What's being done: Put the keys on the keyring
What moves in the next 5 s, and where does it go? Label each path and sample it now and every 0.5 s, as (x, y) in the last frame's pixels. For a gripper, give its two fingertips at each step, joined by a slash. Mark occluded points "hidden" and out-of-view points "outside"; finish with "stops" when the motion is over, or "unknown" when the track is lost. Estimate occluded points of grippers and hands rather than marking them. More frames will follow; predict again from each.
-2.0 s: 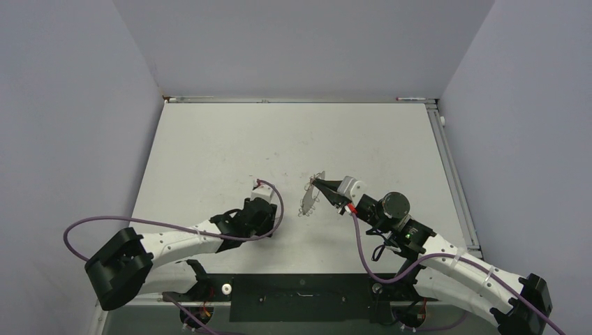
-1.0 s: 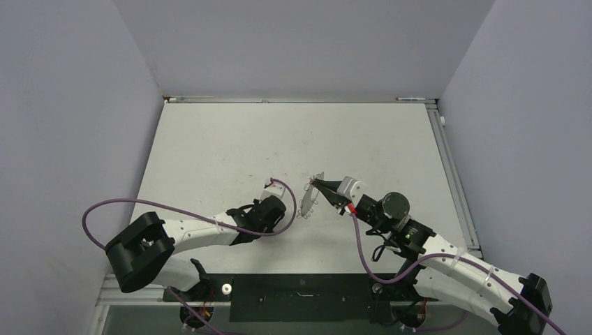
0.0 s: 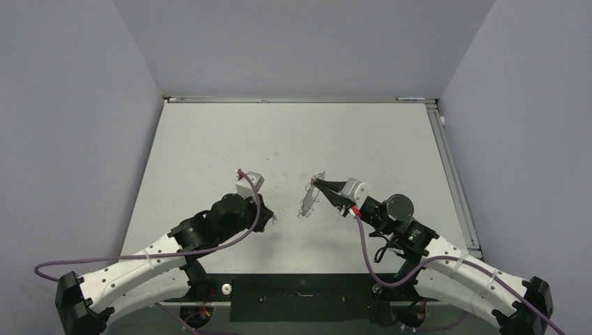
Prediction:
metal plate with keyrings: (311, 194) (307, 202) (300, 215) (292, 230) (287, 238) (286, 235) (285, 243) stops
blue-headed key: (274, 218) (263, 207) (261, 212) (264, 212) (268, 214) (273, 221) (276, 226) (277, 228) stops
red-headed key: (313, 181) (309, 188) (299, 203) (292, 219) (287, 227) (285, 225) (283, 232) stops
robot's left gripper: (271, 211)/(272, 212) (259, 200)/(260, 201) (257, 207)/(258, 209) (261, 210)/(262, 212) (263, 208)/(264, 210) (268, 216)/(269, 218) (271, 221)/(272, 223) (273, 224)/(274, 226) (274, 225)/(275, 227) stops
robot's right gripper: (314, 183)/(315, 180) (311, 189)/(312, 186) (302, 201)/(303, 198) (293, 222)/(293, 219) (289, 232)/(289, 229) (287, 225)/(287, 222) (286, 235)/(286, 232) stops

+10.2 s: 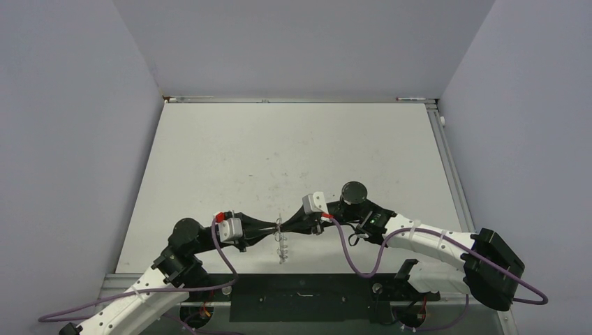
robot's left gripper: (276, 224)/(277, 228) (277, 225)/(278, 228) (275, 224)/(275, 226) (275, 227)/(276, 229) (275, 227)/(276, 229) (275, 227)/(276, 229) (272, 219)/(276, 232) (253, 203)/(264, 239) (250, 208)/(259, 240) (263, 217)/(266, 234) (264, 220)/(266, 231)
robot's right gripper: (280, 231)/(279, 227) (279, 230)/(279, 227) (282, 234)/(280, 219) (276, 233)/(275, 221) (276, 233)/(275, 224) (277, 231)/(276, 225) (276, 228)/(276, 225) (274, 221)/(274, 217) (282, 217)/(281, 213) (282, 231)/(280, 227) (276, 234)/(274, 230)

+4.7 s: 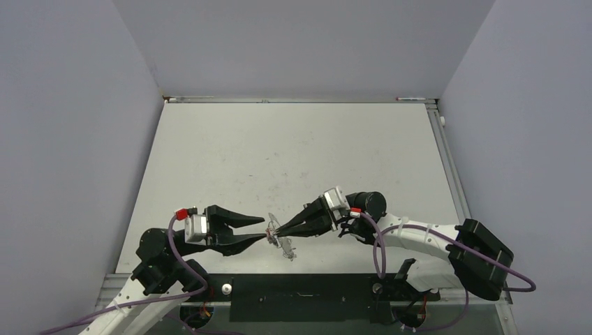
metal plate with keyrings: (281, 237) (278, 237) (274, 238) (271, 240) (270, 241) (268, 241) (267, 236) (269, 232) (270, 229) (271, 233) (270, 235)
red-headed key: (270, 235) (268, 232) (267, 230) (265, 229) (265, 229) (264, 228) (264, 224) stops
robot's left gripper: (264, 219)/(266, 232) (264, 220)/(266, 231) (261, 220)/(262, 232) (264, 221)/(265, 229) (264, 223)/(265, 229) (264, 225)/(265, 228) (262, 218)/(262, 220) stops
robot's right gripper: (277, 234)/(276, 230) (275, 233)/(273, 229) (270, 229)/(269, 226) (268, 230)/(267, 226) (267, 230)/(266, 227) (266, 229)/(265, 226) (265, 231)/(262, 215) (270, 217)/(270, 200) (270, 226)/(267, 211) (268, 223)/(266, 211) (265, 221)/(263, 212)

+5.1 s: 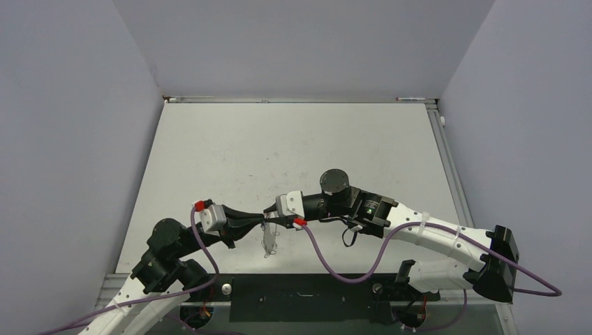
robot's left gripper: (264, 215)/(265, 217) (264, 215)/(265, 217) (254, 206)/(262, 227) (256, 210)/(261, 224) (260, 212)/(263, 221) (261, 215)/(263, 220) (262, 218)/(263, 221) (262, 219)/(263, 221) (262, 218)/(263, 221) (264, 215)/(265, 218) (257, 209)/(262, 222)

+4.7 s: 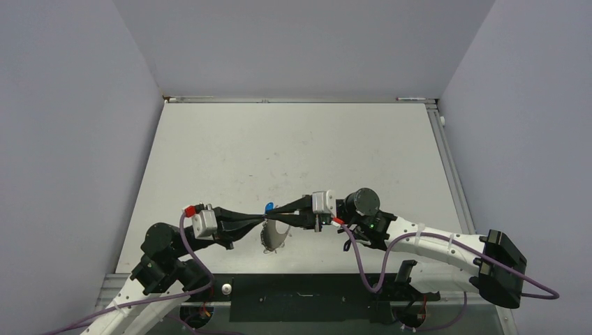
metal plate with keyrings: (275, 233) (272, 230) (270, 235) (268, 238) (266, 241) (265, 240) (266, 238) (267, 235) (269, 229) (273, 231) (274, 232)
blue-headed key: (269, 208) (267, 218) (265, 223) (263, 228) (262, 229) (262, 229) (262, 228) (262, 227) (265, 225) hidden hidden
robot's right gripper: (265, 216)/(265, 212) (265, 217)/(265, 213) (263, 221)/(263, 218) (262, 223)/(261, 219) (261, 225)/(260, 221) (260, 226)/(260, 222) (260, 225)/(260, 222) (259, 228)/(258, 217) (269, 223)/(267, 205) stops

